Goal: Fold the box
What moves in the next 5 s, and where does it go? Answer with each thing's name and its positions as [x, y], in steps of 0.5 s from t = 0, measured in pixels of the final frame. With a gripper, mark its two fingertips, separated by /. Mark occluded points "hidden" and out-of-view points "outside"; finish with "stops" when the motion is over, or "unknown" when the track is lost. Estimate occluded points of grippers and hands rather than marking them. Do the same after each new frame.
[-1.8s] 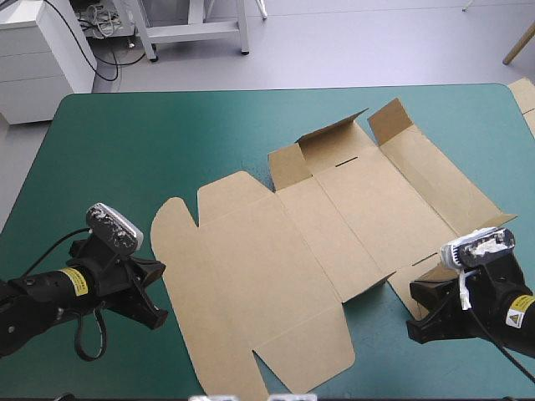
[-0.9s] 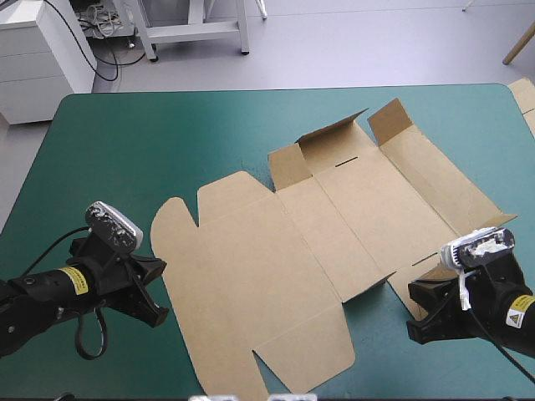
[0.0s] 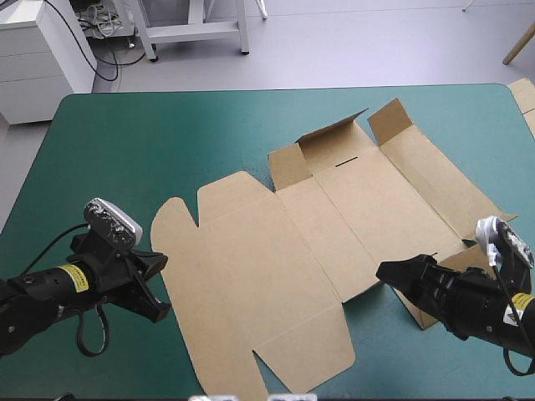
brown cardboard box: [319, 246] [319, 246] [319, 246] [319, 246] [319, 246] [317, 246] [308, 245] [304, 243] [300, 245] [317, 252] [327, 256]
right gripper: [377, 275]/[379, 270] [375, 287]/[407, 328] [372, 277]/[402, 319] [367, 268]/[394, 308] [354, 266]/[382, 302] [351, 276]/[371, 297] [361, 282]/[364, 285] [365, 263]/[368, 265] [367, 236]/[370, 237] [374, 215]/[378, 214] [364, 197]/[366, 194]

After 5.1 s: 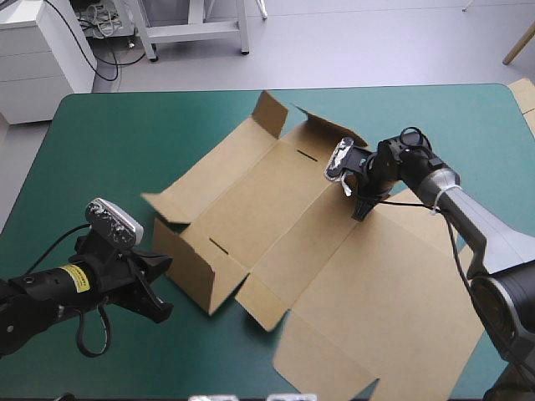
brown cardboard box: [326, 257] [310, 270] [308, 264] stops
left gripper: [170, 257]/[171, 261] [170, 257]/[171, 261] [170, 257]/[171, 261] [170, 257]/[171, 261] [170, 256]/[172, 259] [174, 250]/[176, 253] [181, 241]/[182, 244] [188, 230]/[189, 233] [154, 204]/[156, 208] [98, 191]/[98, 196] [109, 219]/[104, 224]
right gripper: [359, 192]/[362, 190] [319, 197]/[319, 193] [311, 198]/[311, 194] [307, 199]/[307, 194] [307, 194]/[311, 175] [329, 198]/[339, 169] [370, 216]/[383, 189] [411, 238]/[426, 212] [432, 283]/[447, 258] [436, 294]/[443, 269] [436, 294]/[443, 269]

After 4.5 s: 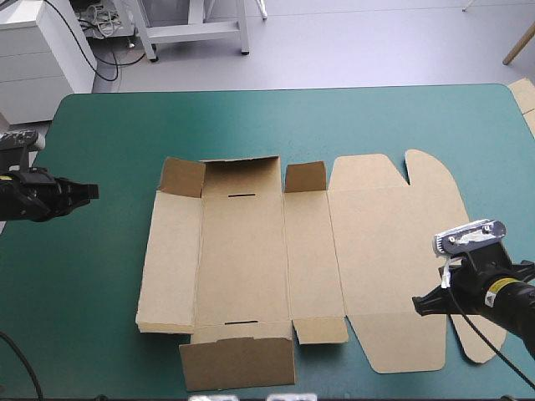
brown cardboard box: [306, 261] [306, 261] [306, 261] [306, 261] [306, 261] [306, 261] [306, 260] [307, 260] [311, 260] [318, 262] [316, 262]
left gripper: [97, 190]/[98, 194] [108, 217]/[104, 222] [119, 245]/[109, 251] [132, 265]/[118, 272] [147, 273]/[131, 278] [162, 280]/[145, 285] [164, 281]/[153, 285] [160, 278]/[157, 281] [167, 272]/[163, 275] [179, 265]/[173, 268] [187, 267]/[164, 274]

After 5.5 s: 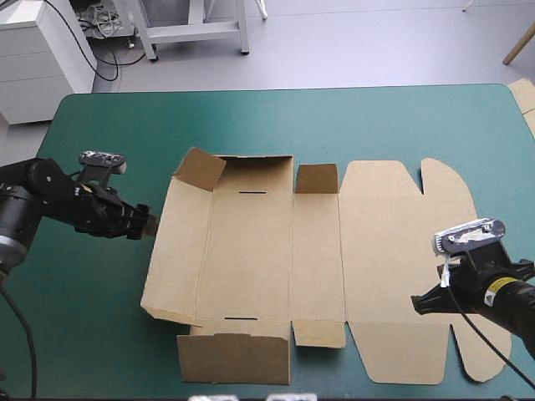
left gripper: [158, 226]/[145, 230] [101, 219]/[90, 224] [98, 241]/[86, 246] [133, 261]/[117, 267] [158, 266]/[140, 273] [186, 268]/[163, 277] [190, 270]/[175, 277] [189, 273]/[184, 277] [188, 237]/[184, 237] [200, 206]/[196, 203] [225, 194]/[222, 190]
right gripper: [435, 293]/[441, 268] [435, 293]/[441, 268] [435, 293]/[441, 268] [435, 293]/[441, 268] [435, 293]/[441, 268] [435, 293]/[441, 268] [435, 293]/[441, 268] [435, 293]/[441, 268] [439, 285]/[446, 256] [443, 278]/[452, 246] [445, 272]/[455, 238]

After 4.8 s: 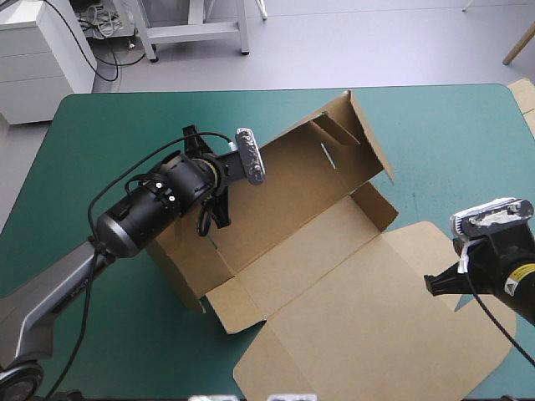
brown cardboard box: [326, 258] [309, 261] [292, 265] [279, 267] [279, 267] [279, 267] [279, 267] [279, 267] [278, 267] stops
right gripper: [446, 275]/[456, 242] [443, 266]/[453, 230] [441, 257]/[450, 217] [433, 235]/[438, 196] [396, 162]/[394, 137] [369, 112]/[369, 90] [362, 115]/[363, 93] [355, 135]/[357, 116] [358, 152]/[361, 133] [363, 196]/[364, 180] [355, 217]/[357, 210]

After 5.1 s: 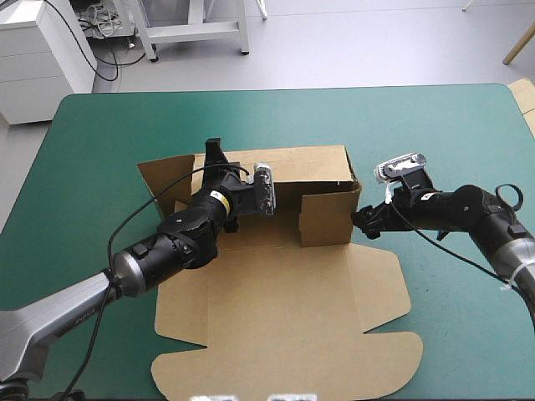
brown cardboard box: [276, 269] [274, 269] [273, 270] [273, 270] [273, 270] [273, 270] [273, 270] [274, 269] [280, 270] [286, 271] [289, 270]
left gripper: [231, 196]/[231, 190] [231, 196]/[231, 190] [231, 196]/[231, 190] [231, 196]/[231, 190] [231, 196]/[231, 190] [231, 196]/[231, 190] [231, 196]/[231, 190] [230, 196]/[230, 190] [245, 213]/[238, 186] [262, 237]/[248, 190] [247, 234]/[230, 190]
right gripper: [353, 221]/[355, 216] [343, 220]/[345, 210] [333, 220]/[335, 204] [330, 220]/[333, 203] [330, 222]/[331, 212] [325, 232]/[325, 226] [326, 224]/[342, 215] [336, 210]/[350, 205] [343, 206]/[349, 204] [346, 205]/[350, 203] [348, 204]/[352, 203]

